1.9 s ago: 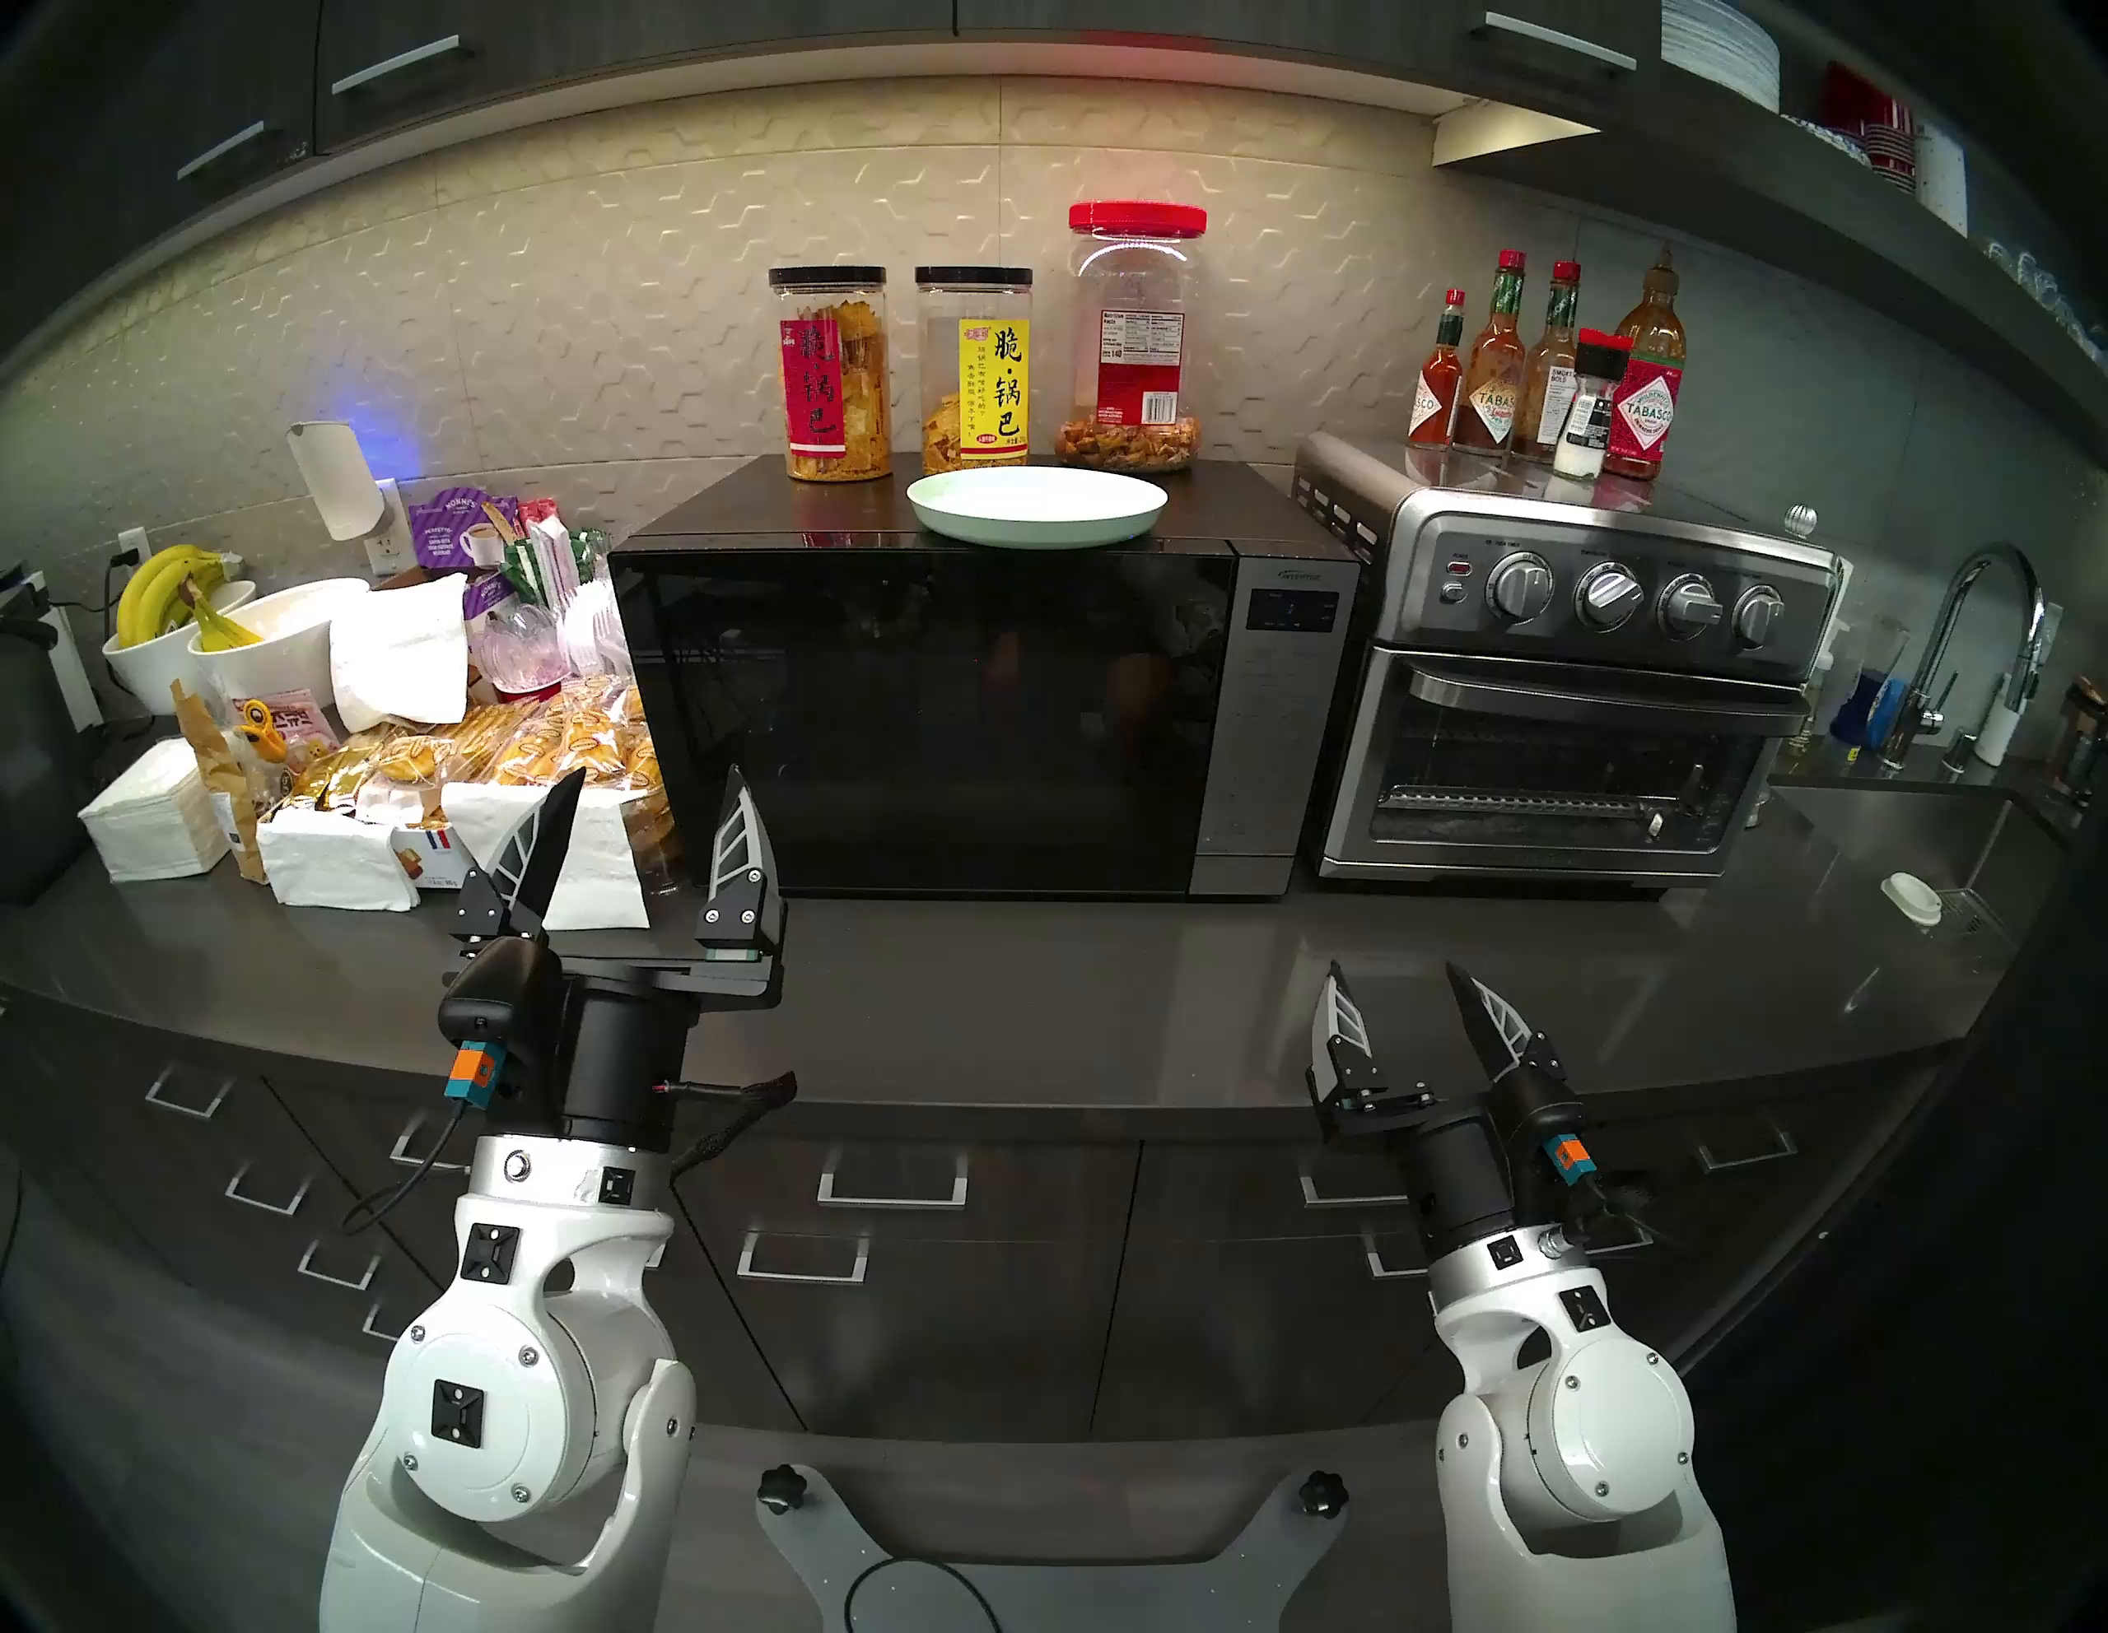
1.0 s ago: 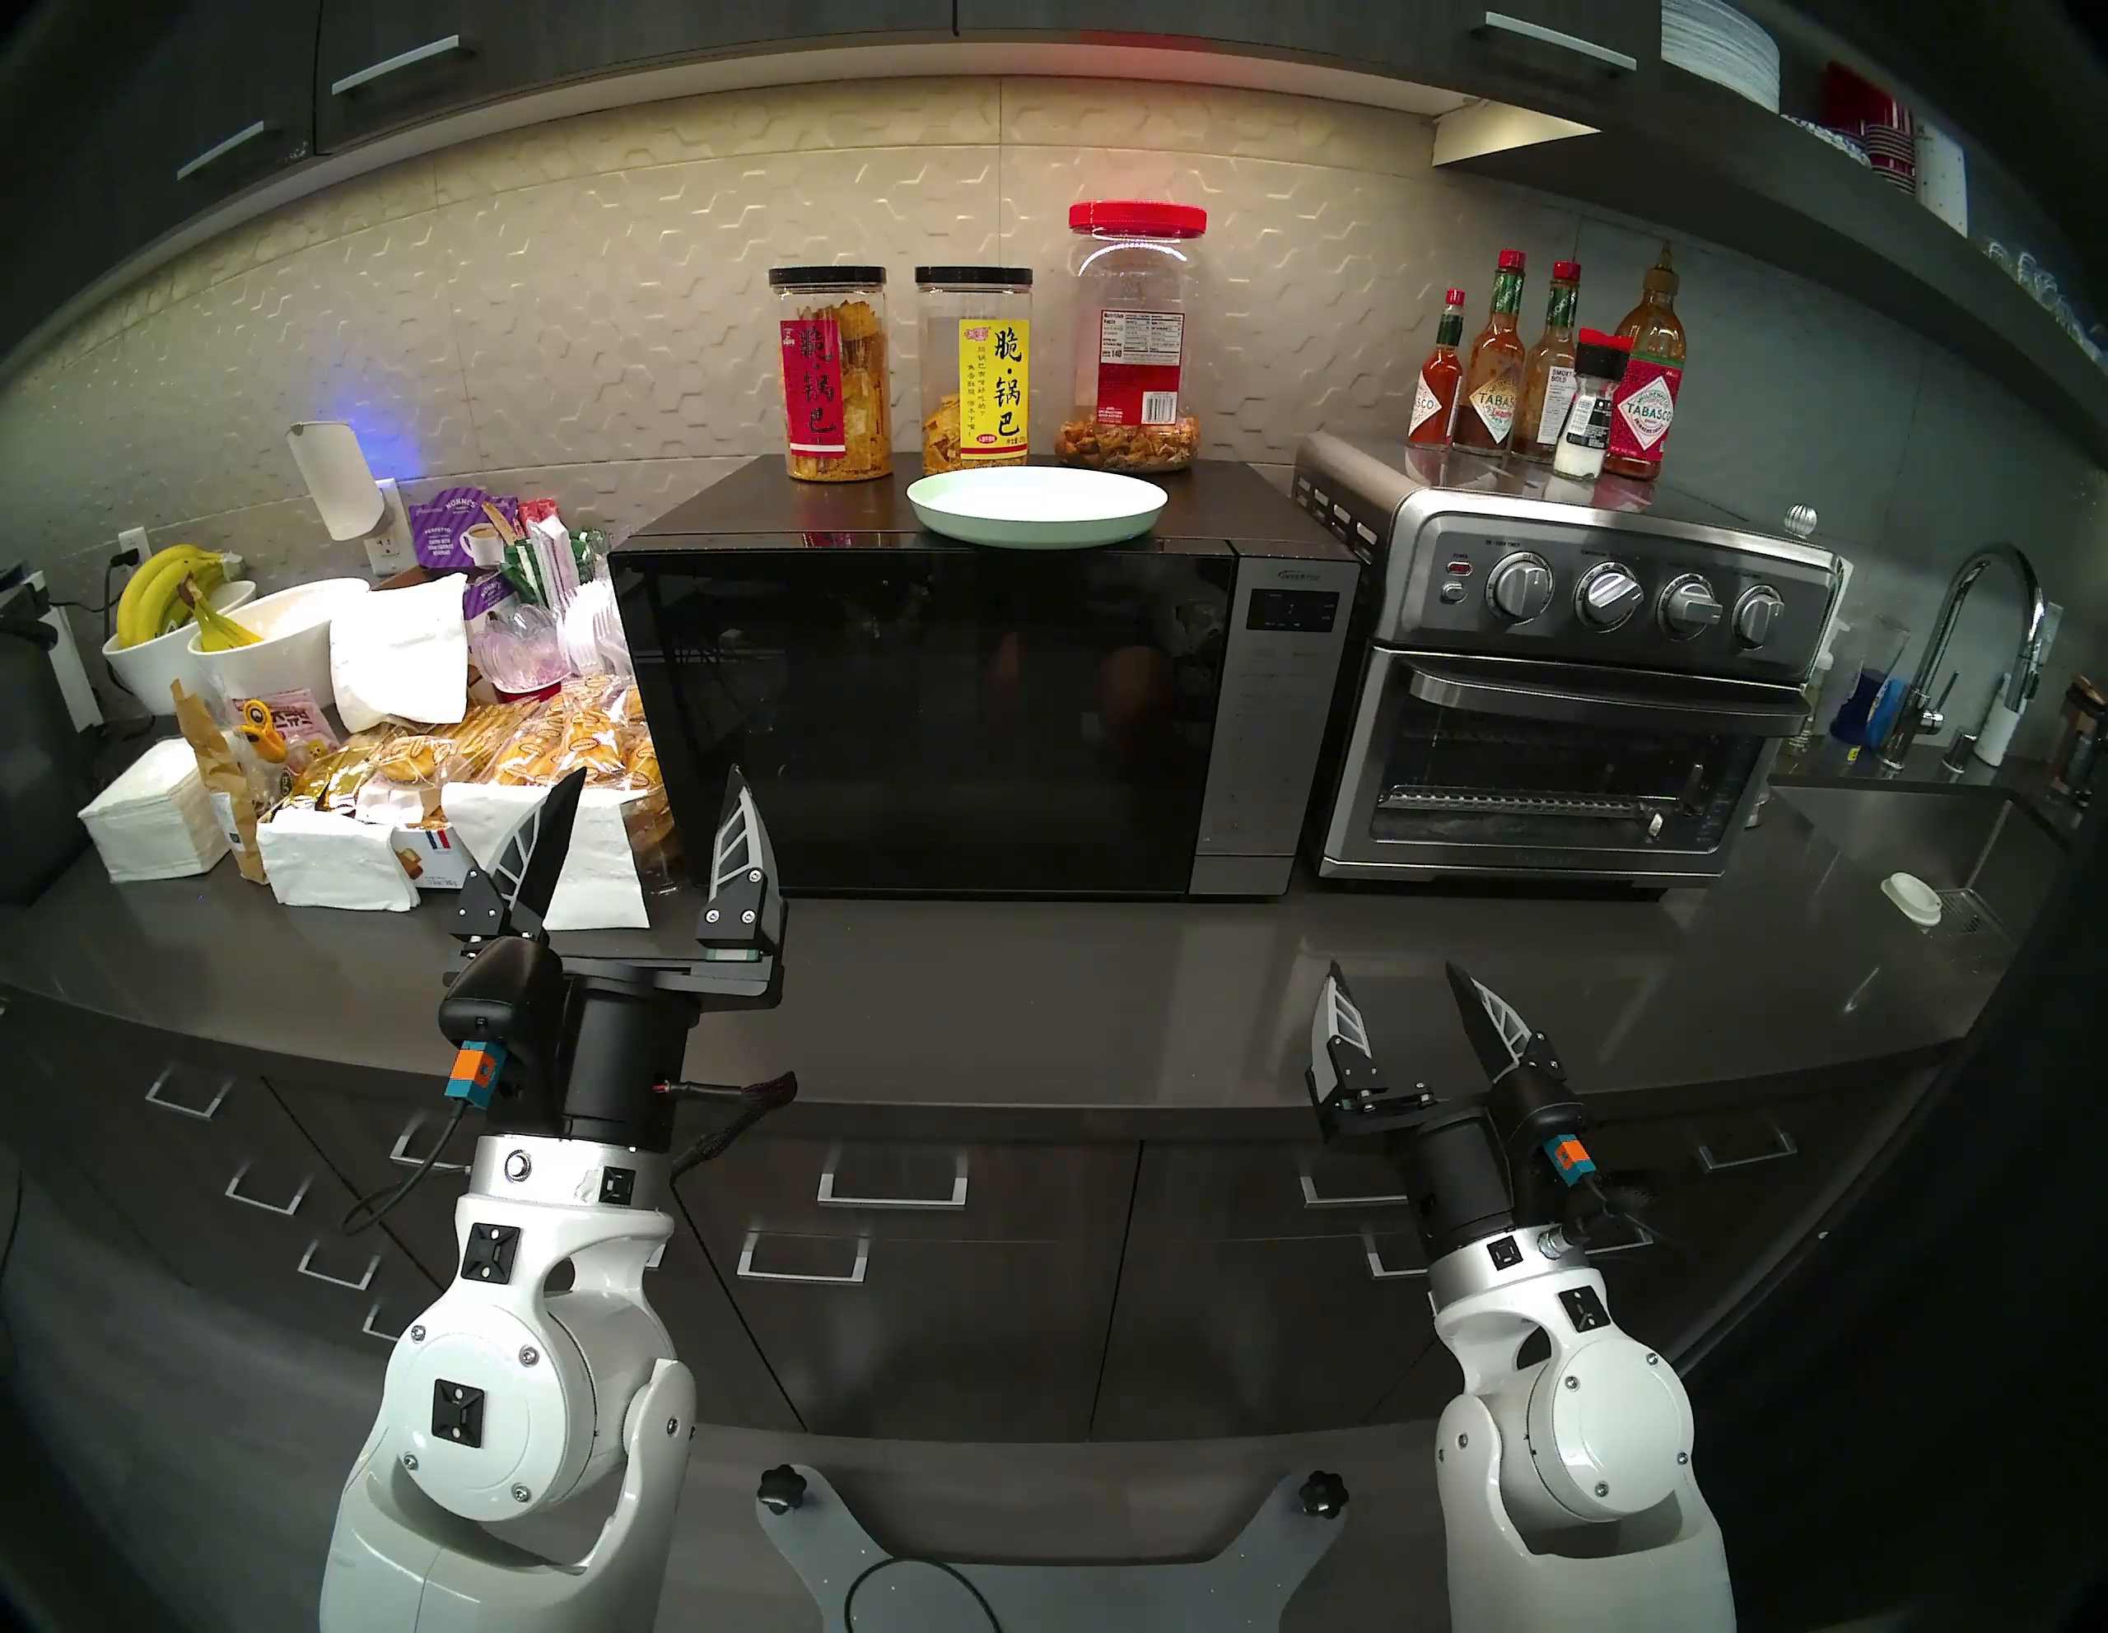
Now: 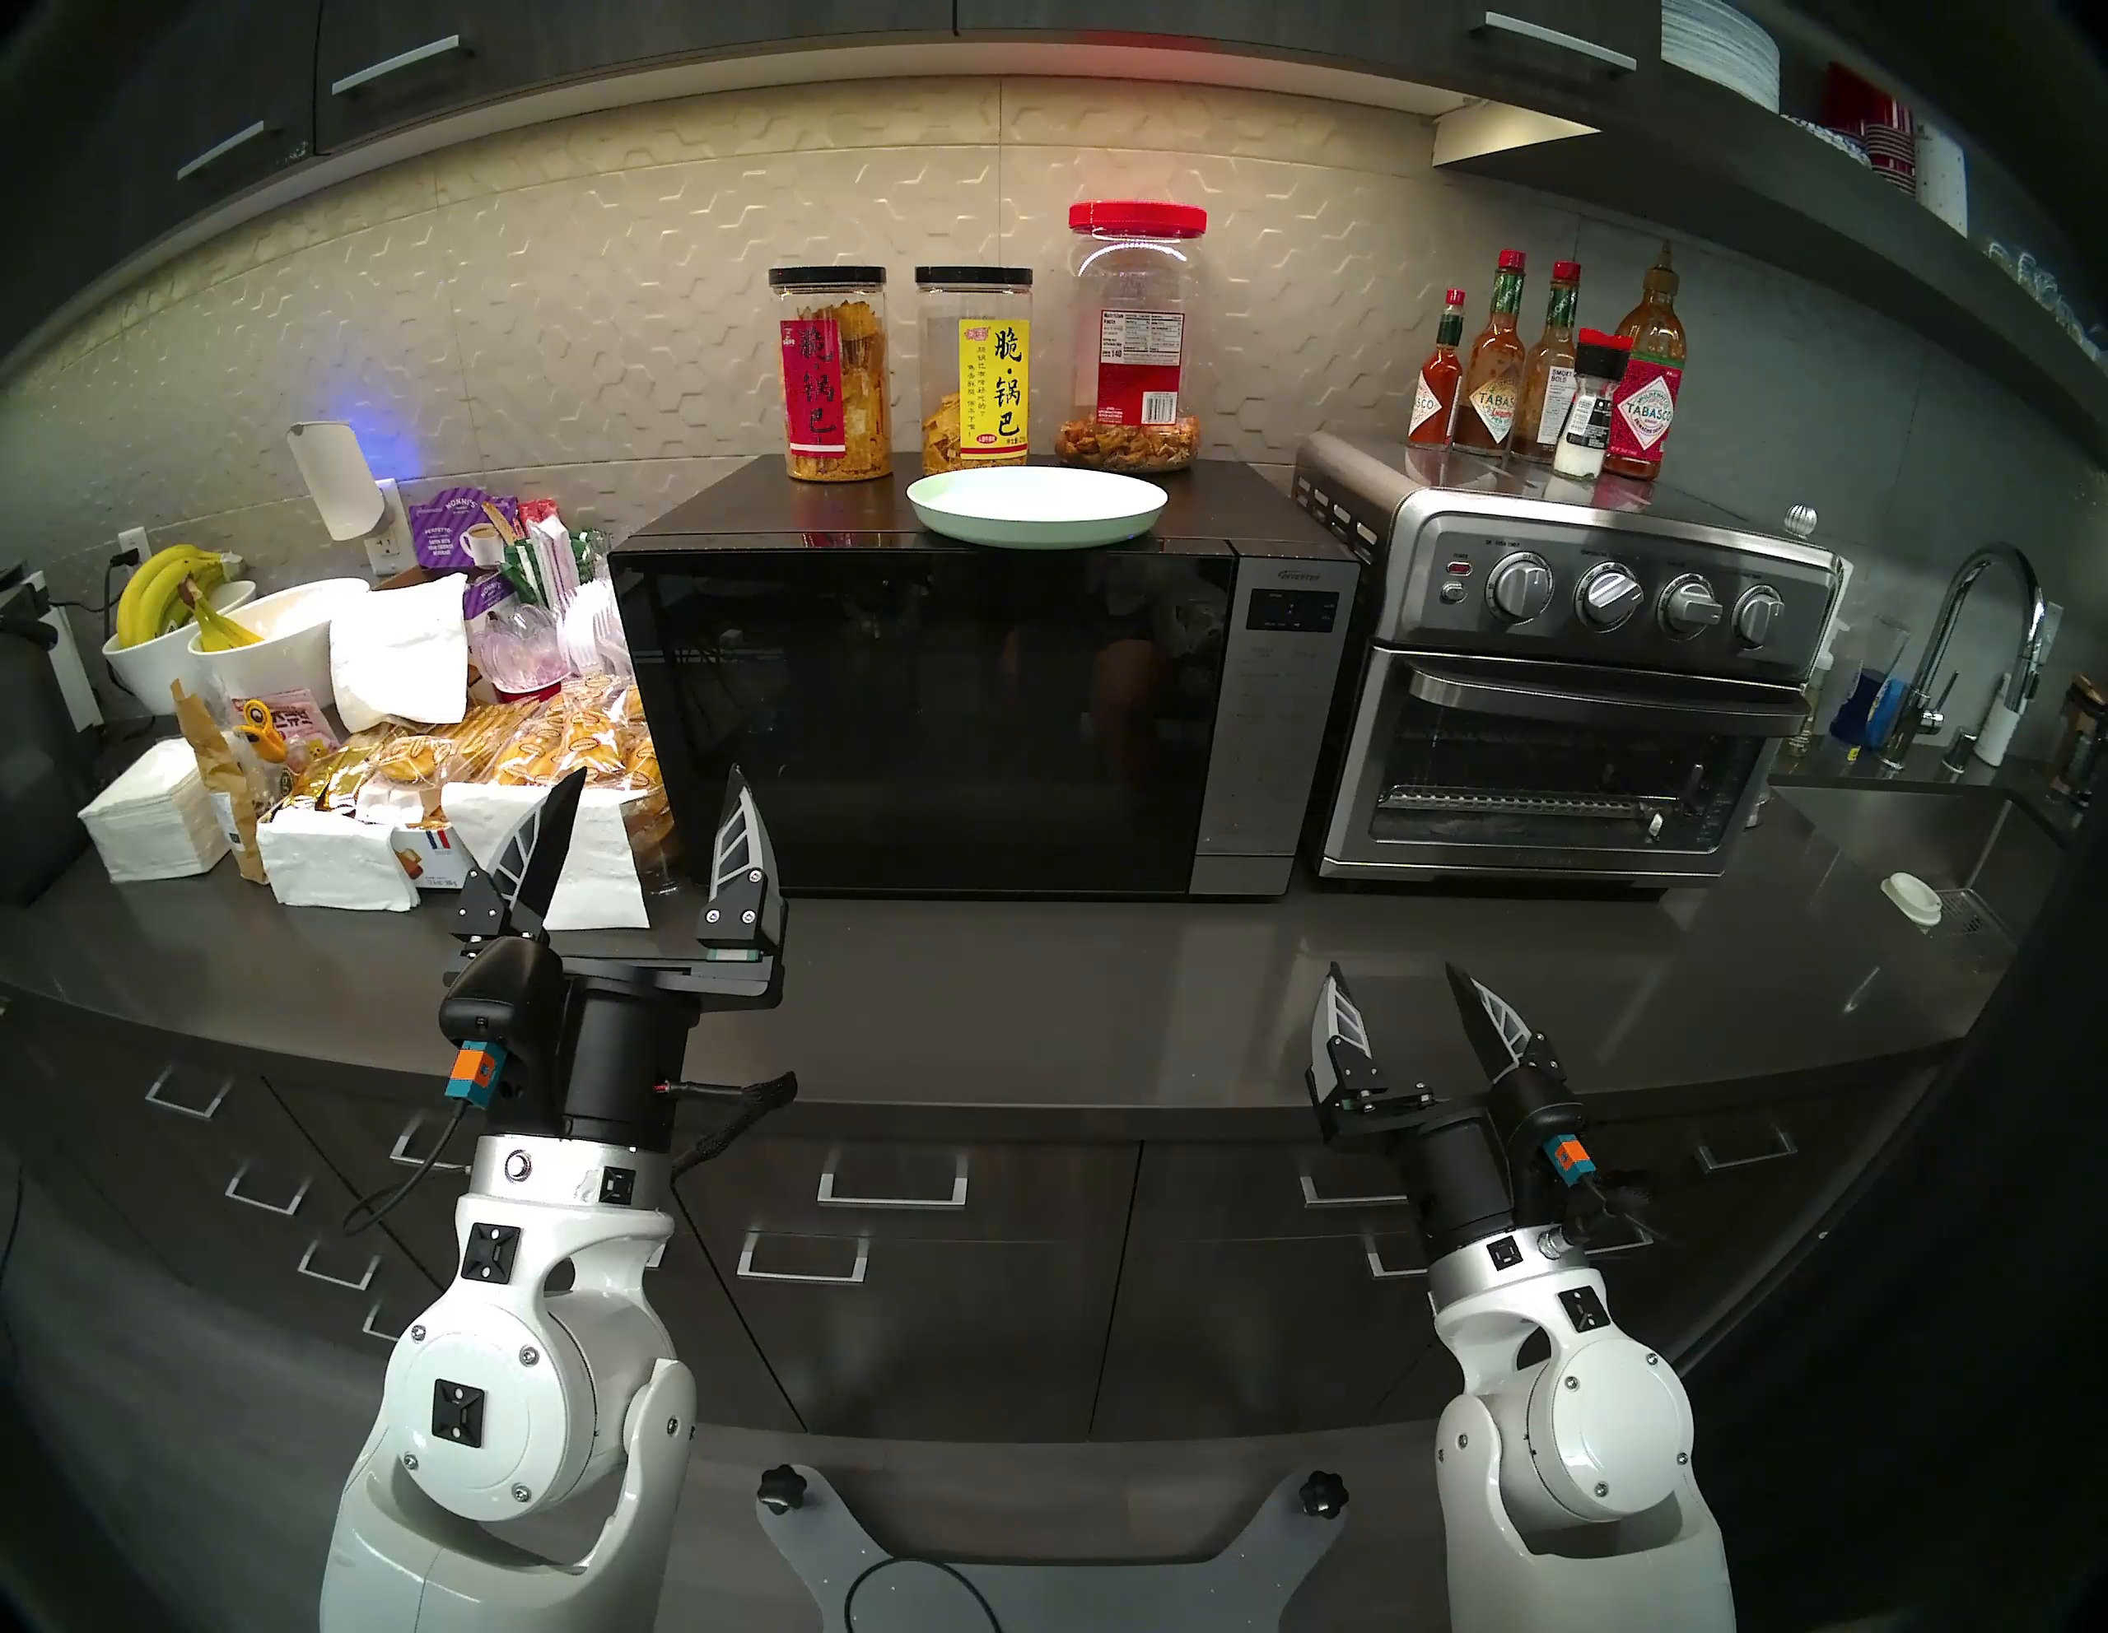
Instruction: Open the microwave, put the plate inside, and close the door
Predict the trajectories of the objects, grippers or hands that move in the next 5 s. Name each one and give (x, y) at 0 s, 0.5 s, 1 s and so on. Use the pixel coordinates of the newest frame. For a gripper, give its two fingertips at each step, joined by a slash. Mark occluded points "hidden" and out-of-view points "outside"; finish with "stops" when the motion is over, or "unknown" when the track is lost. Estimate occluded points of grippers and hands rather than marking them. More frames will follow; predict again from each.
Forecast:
robot's left gripper: (582, 781)/(734, 777) (582, 781)/(734, 777) (582, 781)/(734, 777) (579, 784)/(729, 779) (543, 787)/(697, 781) (540, 749)/(688, 752) (472, 636)/(619, 643) (507, 548)/(640, 560) (584, 507)/(705, 528) (624, 513)/(743, 533) (622, 498)/(744, 522)

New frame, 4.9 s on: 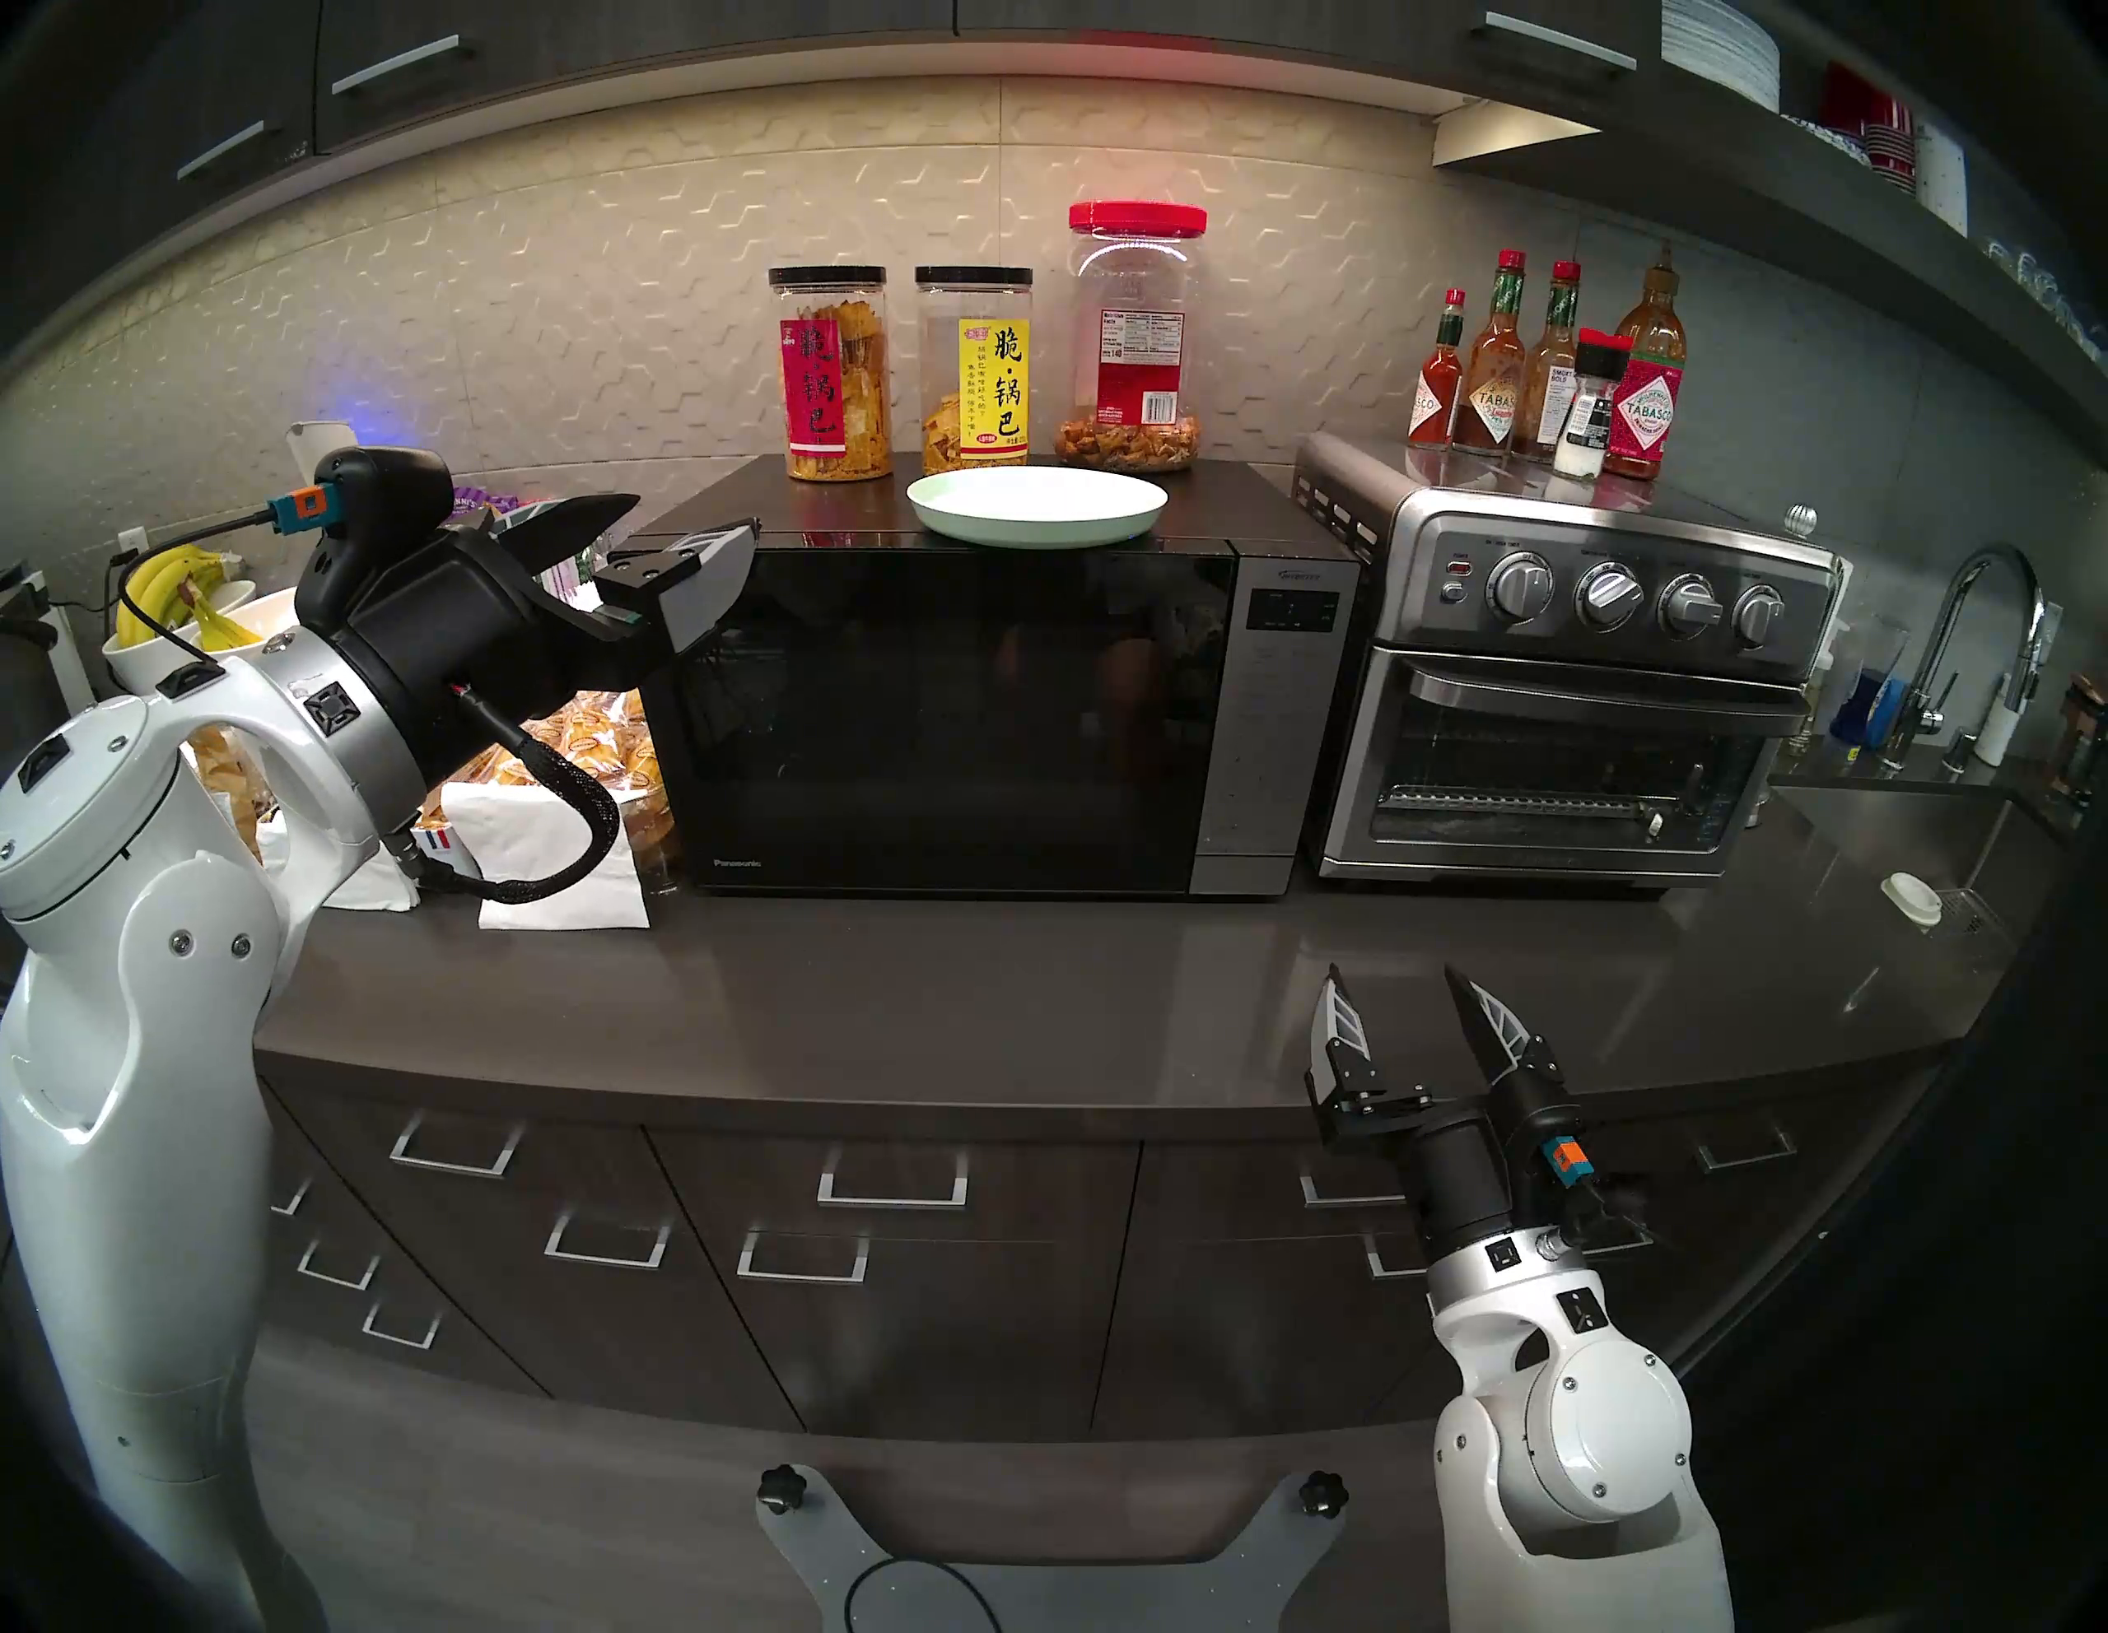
robot's left gripper: (628, 504)/(748, 526) (616, 479)/(738, 506) (615, 465)/(739, 491) (616, 460)/(740, 487) (617, 459)/(741, 487) (617, 459)/(741, 486) (617, 458)/(741, 486) (617, 458)/(742, 485) (633, 454)/(758, 483) (619, 439)/(736, 456) (601, 397)/(701, 405)

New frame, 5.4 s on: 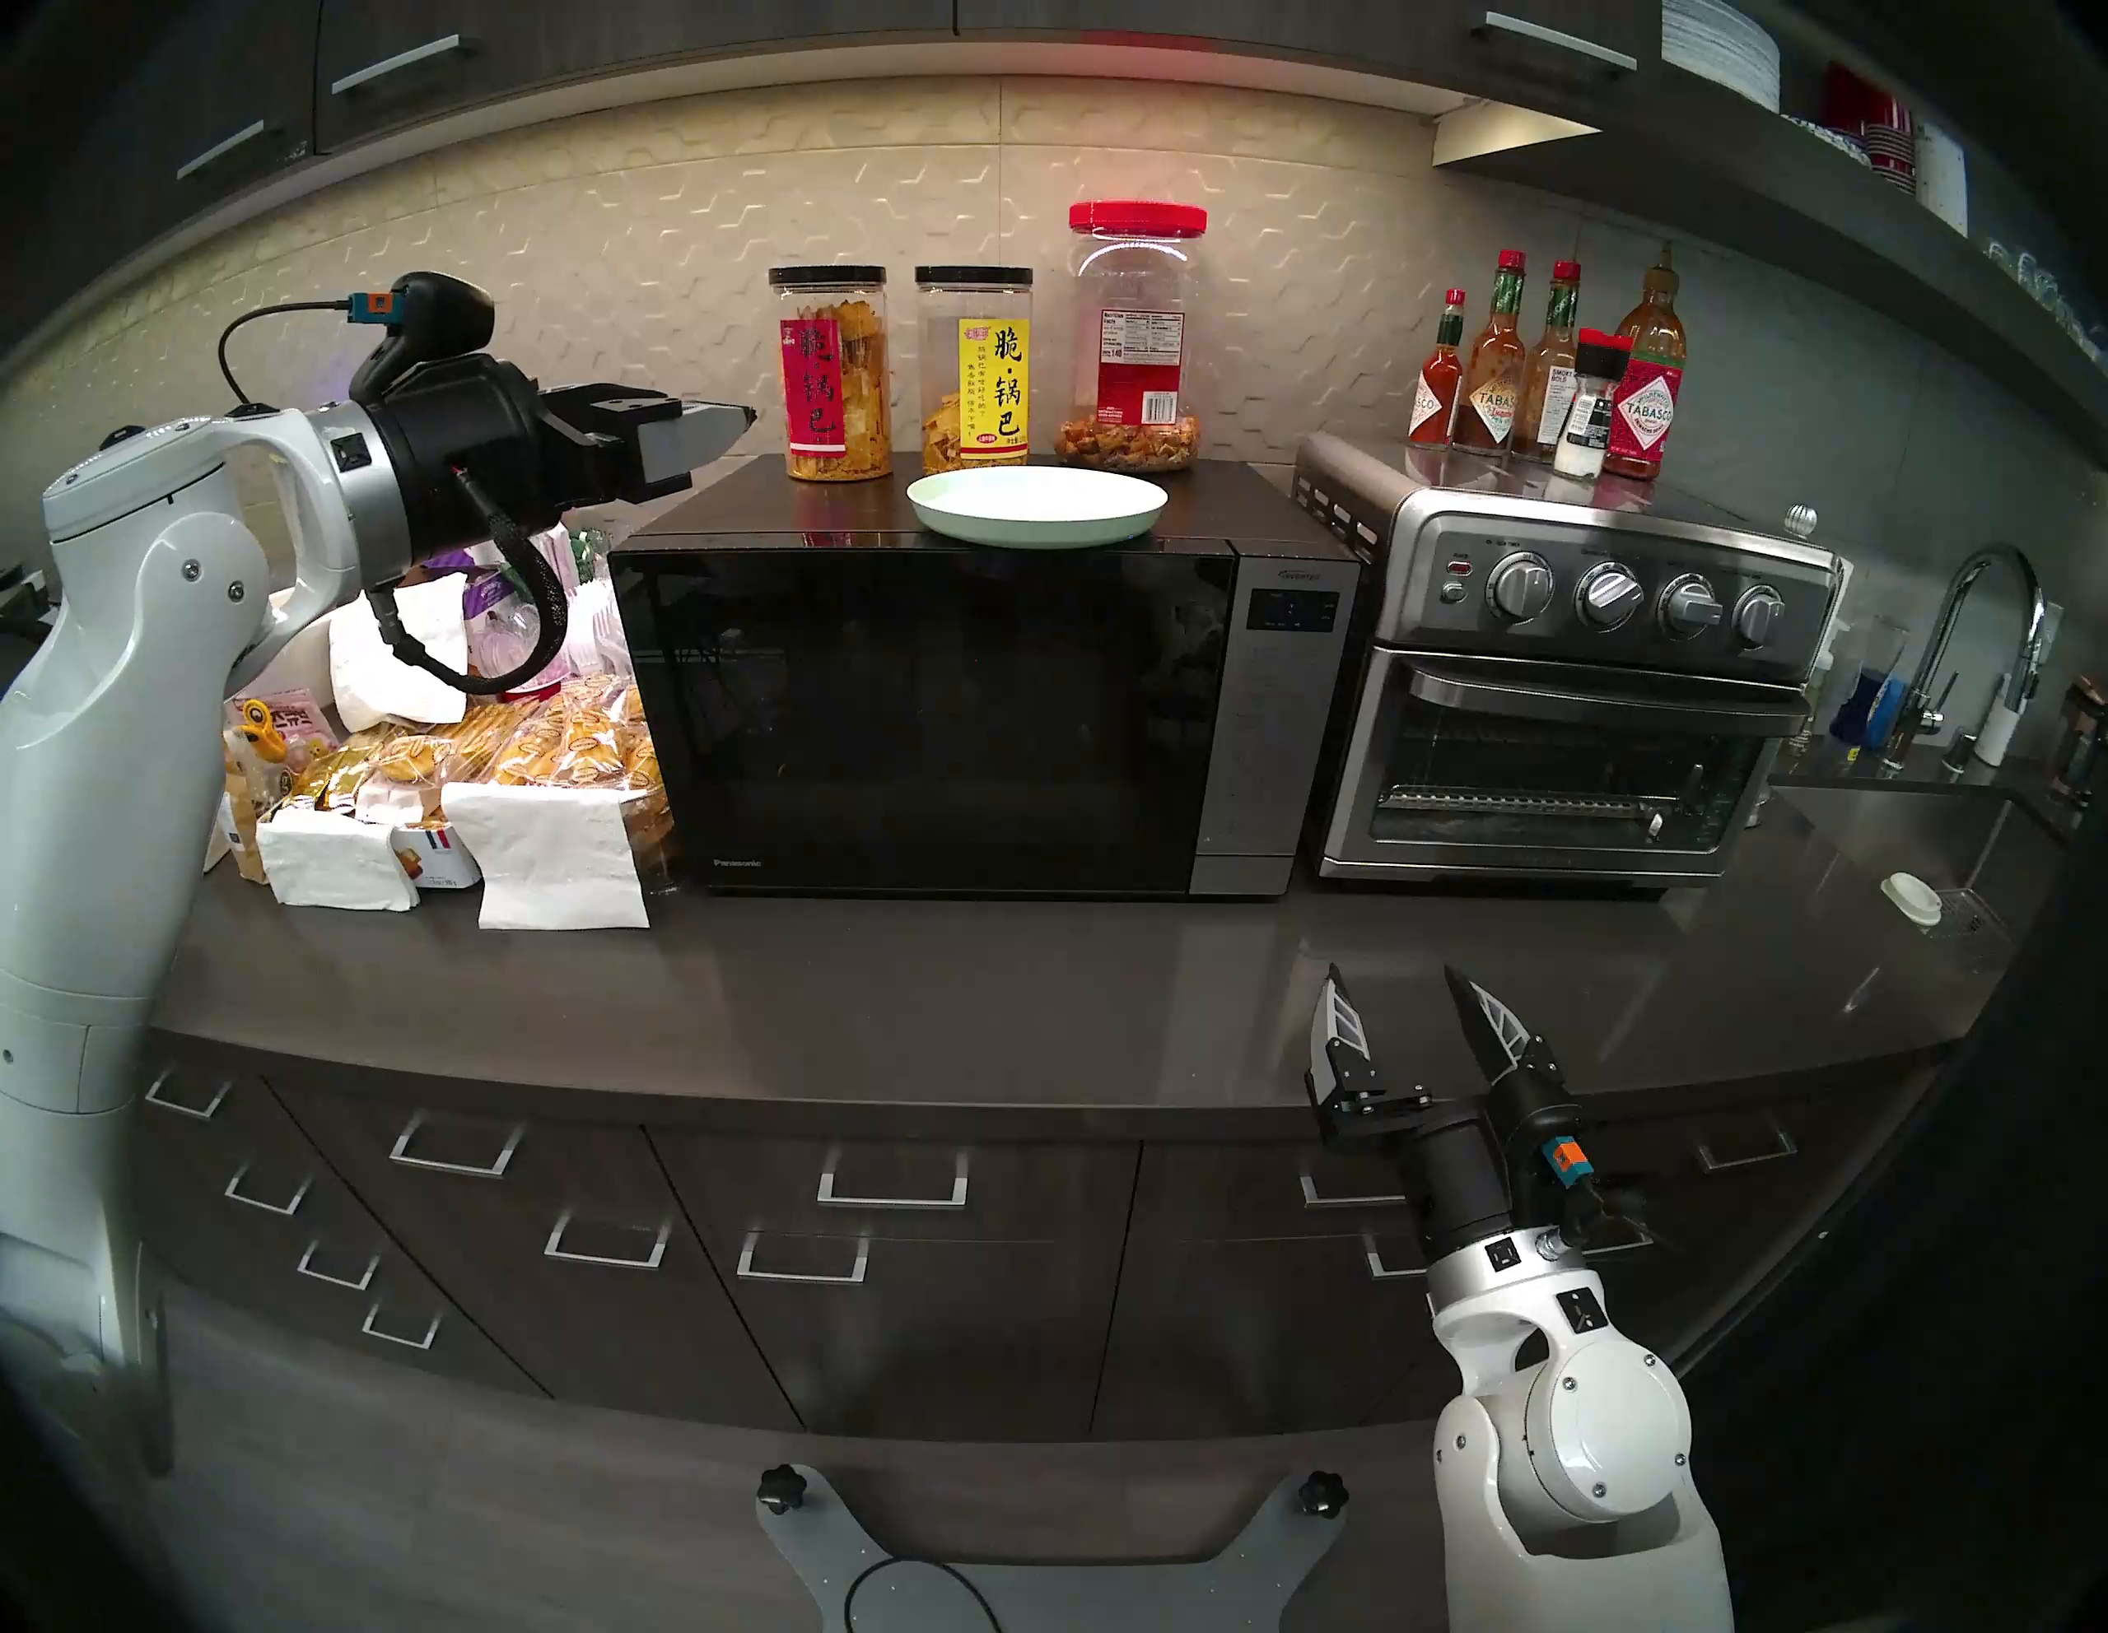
robot's left gripper: (653, 398)/(743, 413) (710, 387)/(793, 405) (793, 377)/(872, 394) (842, 373)/(919, 386) (875, 367)/(949, 381) (909, 393)/(977, 414) (939, 414)/(995, 447) (964, 428)/(1004, 466) (994, 403)/(1025, 439) (1008, 425)/(1039, 462) (1004, 445)/(1038, 482)

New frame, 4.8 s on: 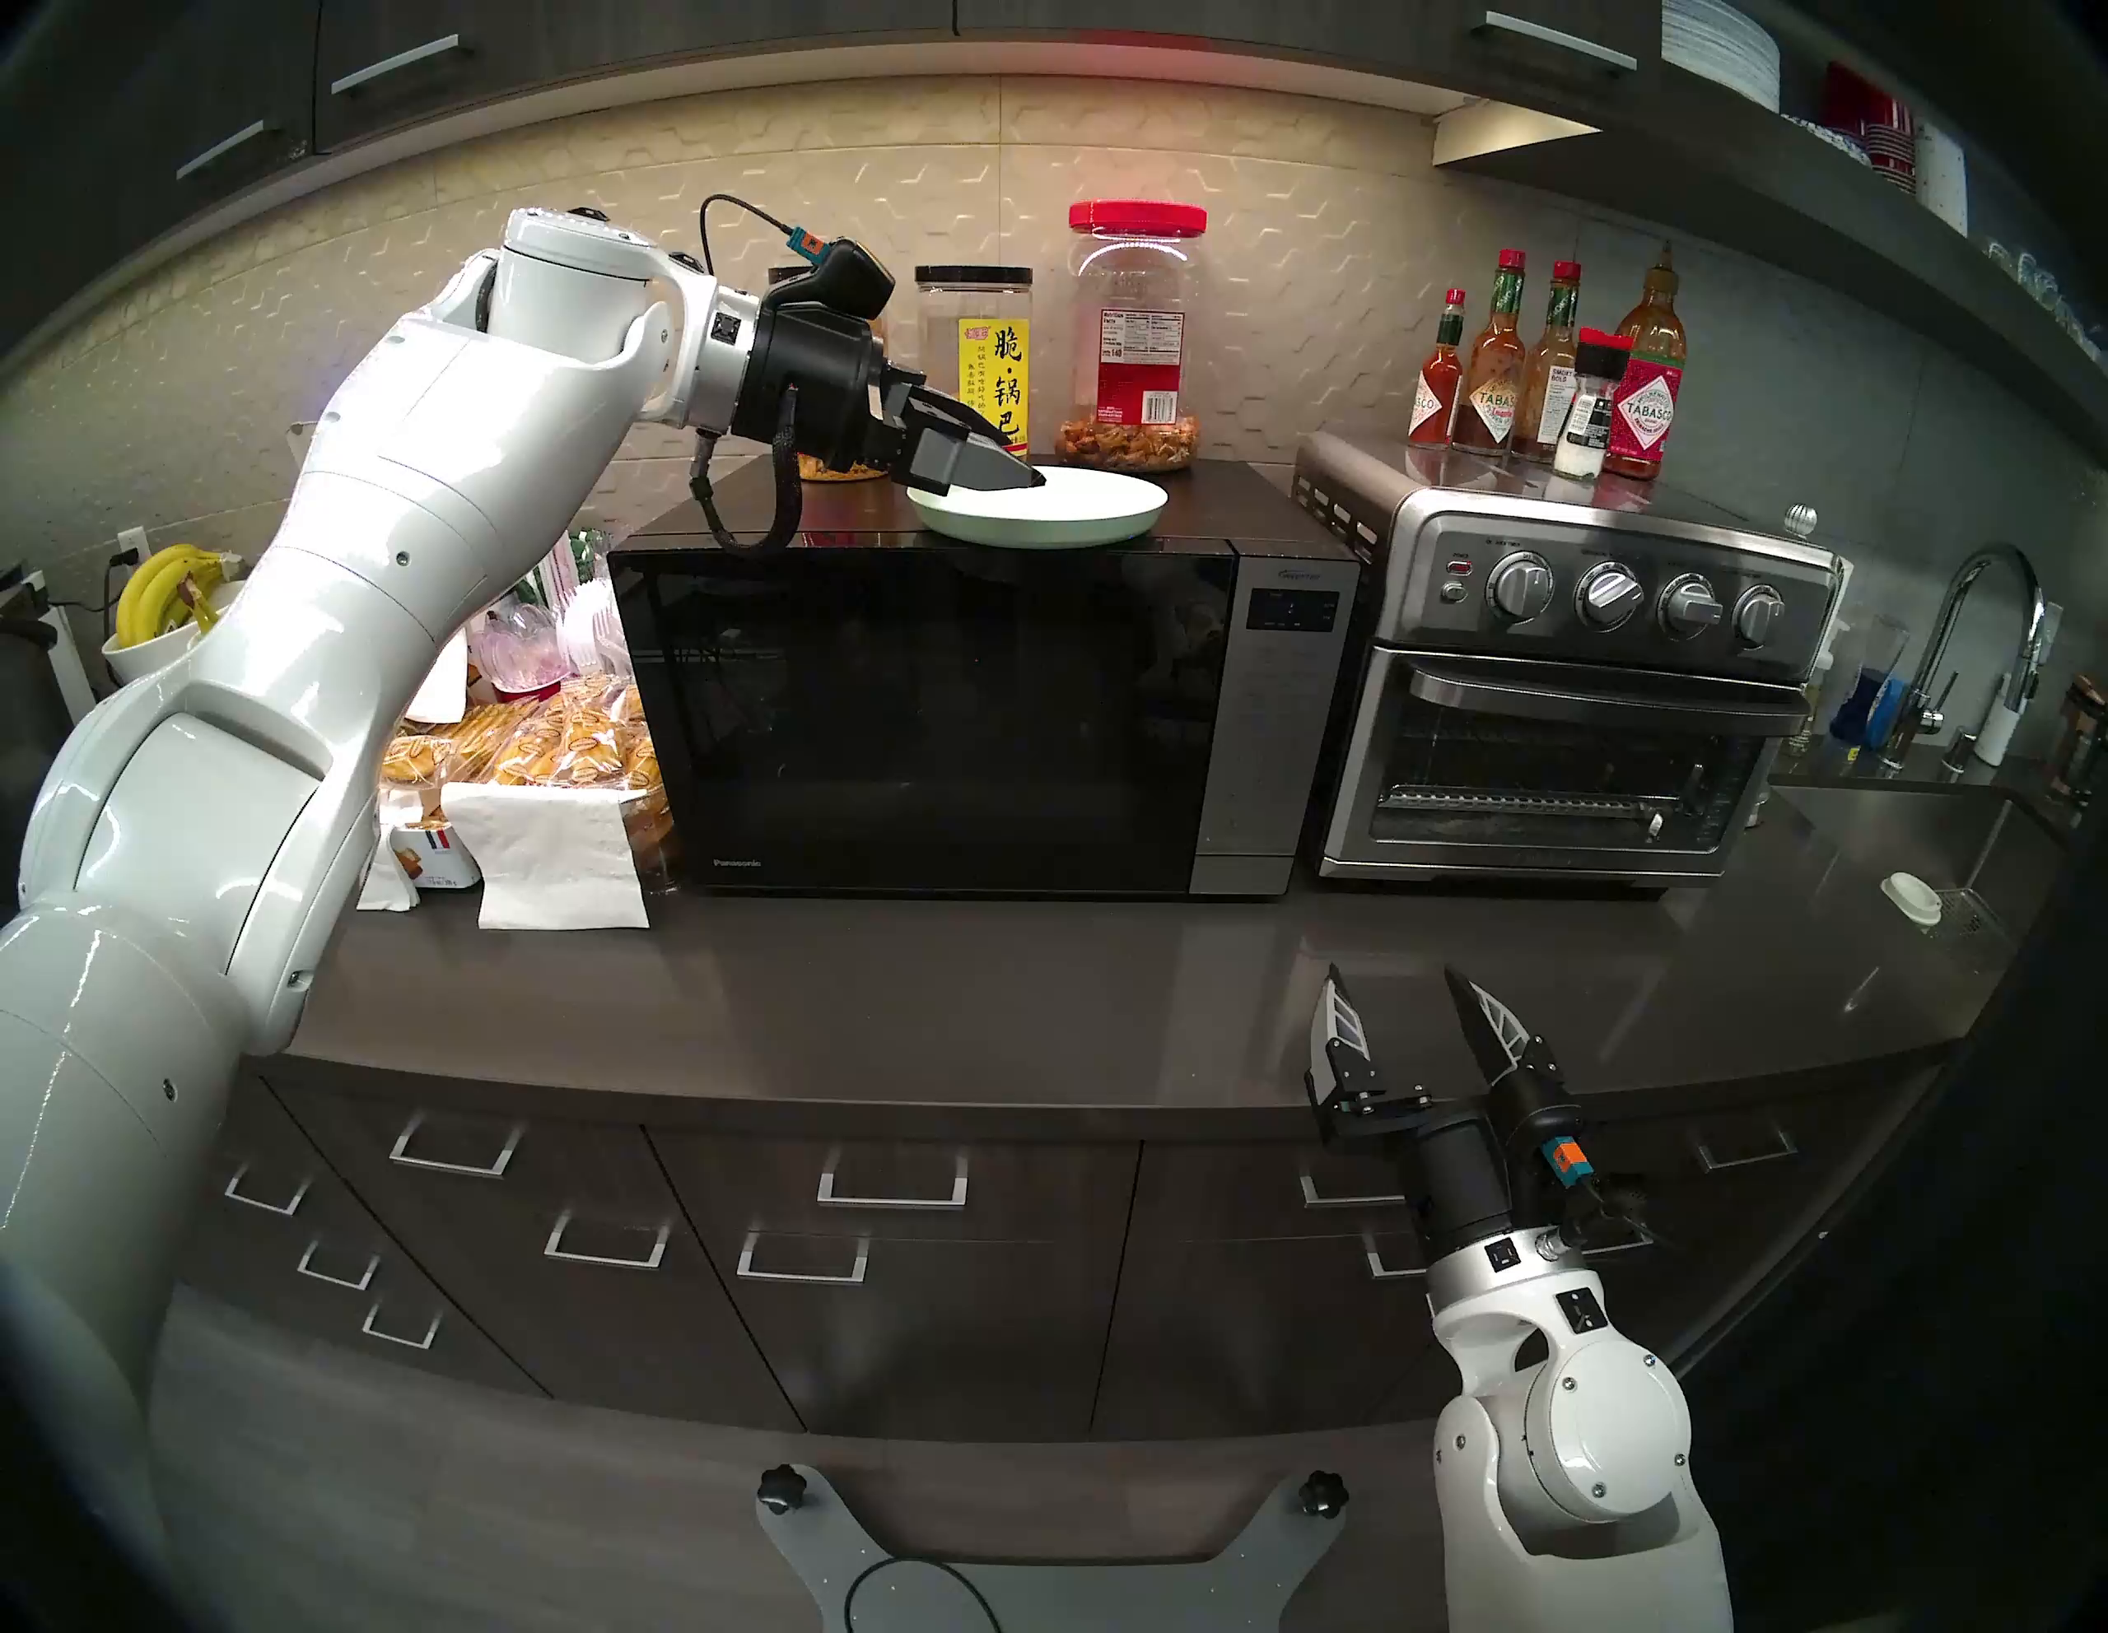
pale green plate: (1038, 504) (1038, 504) (1038, 504) (1038, 504) (1038, 504) (1038, 504) (1020, 500) (992, 494) (974, 489) (970, 484) (953, 474)
robot's left gripper: (1004, 439)/(1038, 476) (1011, 464)/(1043, 503) (1019, 480)/(1048, 521) (1019, 494)/(1046, 535) (1018, 501)/(1045, 542) (1018, 501)/(1046, 543) (1016, 511)/(1041, 546) (1020, 514)/(1041, 543) (1020, 516)/(1029, 527) (1026, 497)/(1029, 500) (1009, 463)/(1011, 466)

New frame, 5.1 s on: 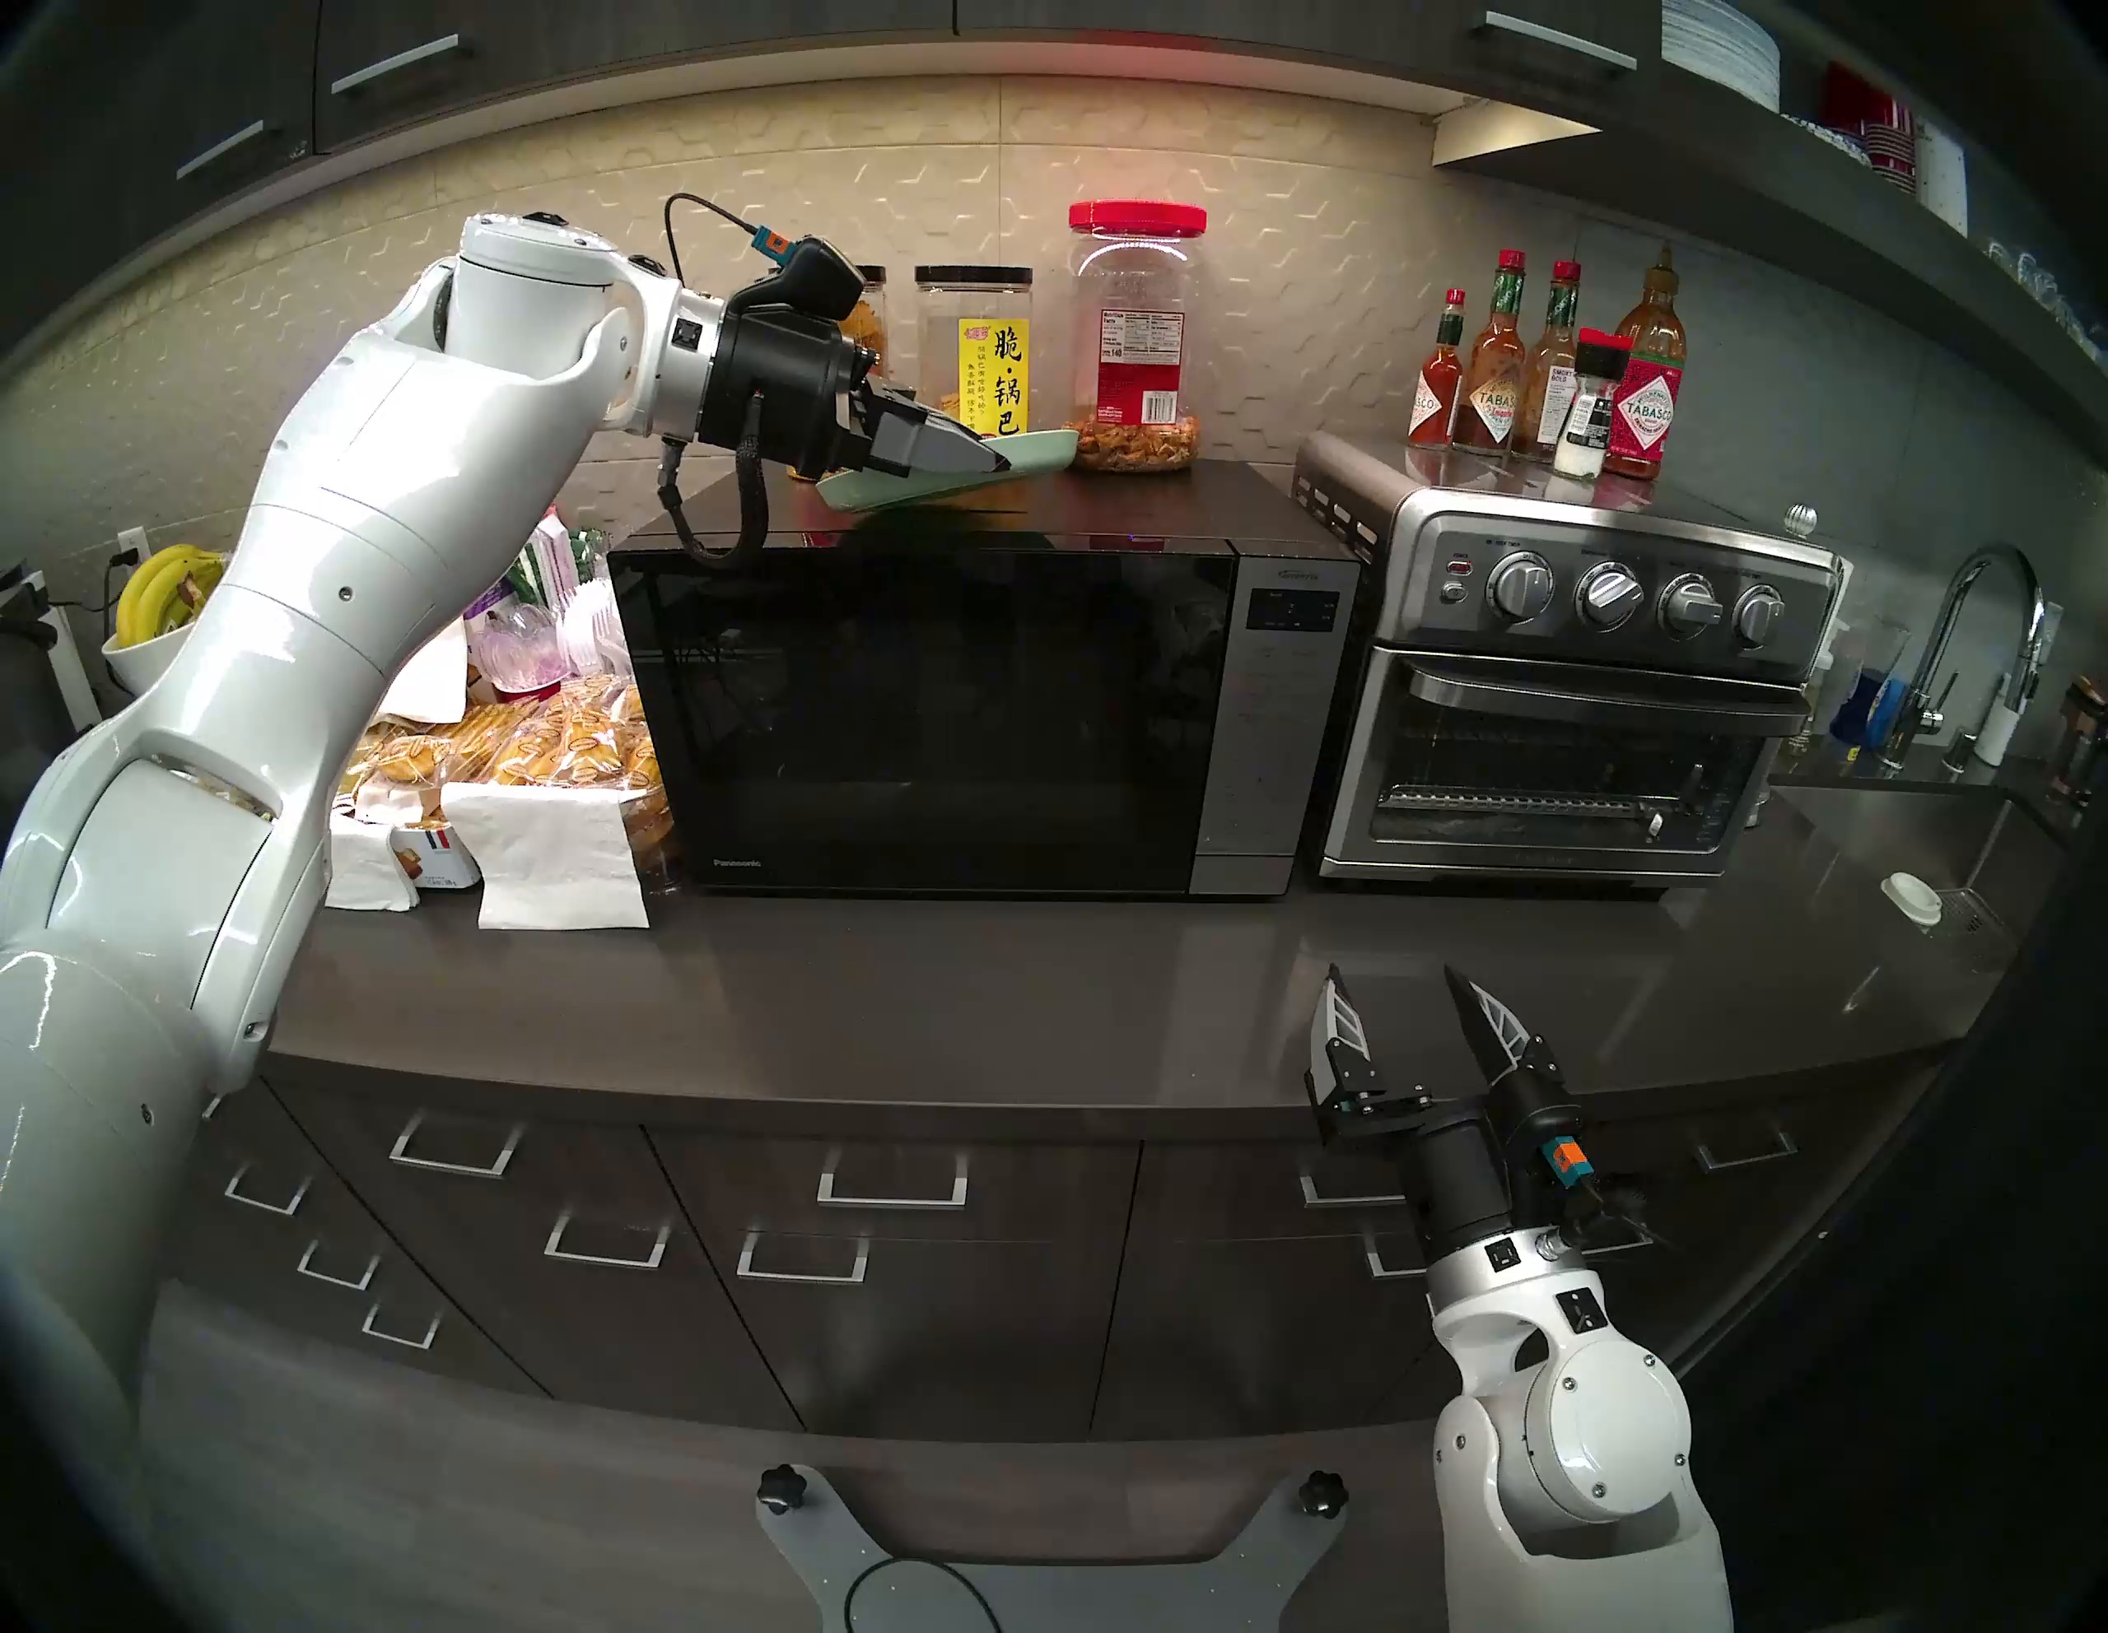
pale green plate: (945, 471) (895, 473) (837, 486) (777, 505) (711, 513) (642, 517) (576, 547) (525, 586) (501, 611) (491, 627) (452, 598)
robot's left gripper: (1001, 459)/(1003, 462) (950, 458)/(952, 461) (882, 464)/(884, 467) (812, 500)/(814, 502) (760, 496)/(762, 498) (693, 497)/(694, 500) (635, 533)/(637, 535) (582, 559)/(584, 562) (557, 598)/(559, 600) (545, 622)/(547, 625) (498, 587)/(500, 590)

